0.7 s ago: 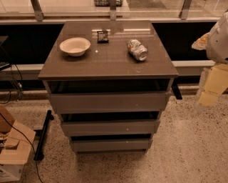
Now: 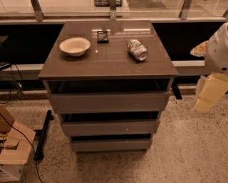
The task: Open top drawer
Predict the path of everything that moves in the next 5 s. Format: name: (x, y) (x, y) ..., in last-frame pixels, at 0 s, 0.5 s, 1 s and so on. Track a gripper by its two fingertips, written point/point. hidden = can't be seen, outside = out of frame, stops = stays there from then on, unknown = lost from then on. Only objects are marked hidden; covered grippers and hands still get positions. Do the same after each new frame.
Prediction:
robot gripper: (195, 114)/(191, 53) (183, 119)/(181, 63) (171, 125)/(170, 73) (159, 128)/(162, 80) (146, 126)/(154, 81) (135, 122)/(147, 83) (132, 118)/(145, 85) (131, 116)/(144, 88) (132, 113)/(143, 90) (134, 108)/(141, 94) (136, 105)/(140, 95)

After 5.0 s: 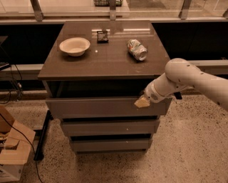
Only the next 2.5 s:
grey top drawer: (109, 101) (109, 104) (109, 106) (109, 108) (109, 110) (109, 113)
robot gripper: (136, 105)/(140, 95) (133, 114)/(138, 97) (135, 124)/(142, 102) (138, 131)/(146, 106) (141, 125)/(143, 112) (140, 131)/(145, 114)

